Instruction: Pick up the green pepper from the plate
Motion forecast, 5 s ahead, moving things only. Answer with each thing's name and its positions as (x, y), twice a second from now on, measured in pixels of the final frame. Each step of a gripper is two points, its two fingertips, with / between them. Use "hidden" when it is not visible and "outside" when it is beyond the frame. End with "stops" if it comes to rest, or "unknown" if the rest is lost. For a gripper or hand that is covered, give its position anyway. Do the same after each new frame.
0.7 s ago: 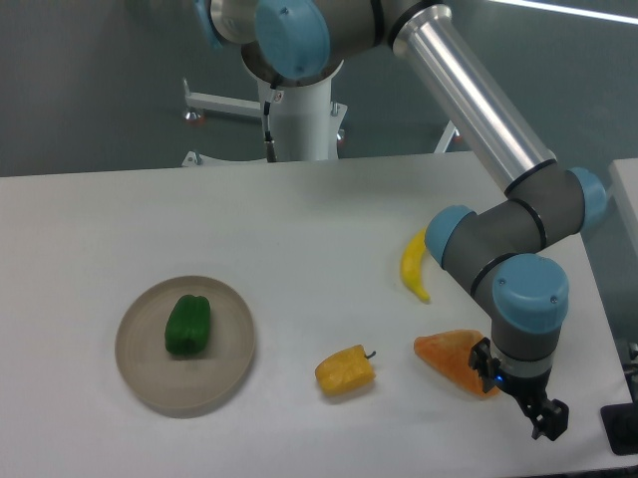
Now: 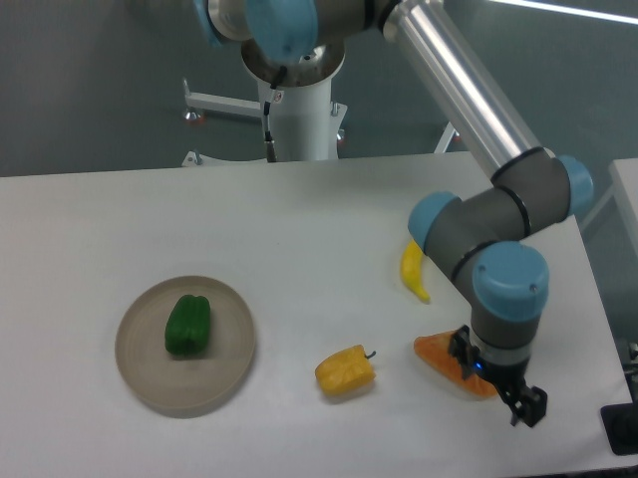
green pepper: (187, 325) (187, 325) (187, 325) (187, 325) (187, 325) (187, 325) (187, 325) (187, 326) (215, 332) (305, 319) (372, 301)
gripper: (520, 426)/(474, 384) (450, 369)/(398, 337) (334, 328)/(276, 311) (258, 314)/(202, 298) (233, 317)/(180, 300) (219, 322)/(168, 304) (214, 326)/(164, 308) (202, 326)/(178, 317) (205, 332)/(182, 324) (321, 324)/(296, 315) (416, 295)/(391, 284)

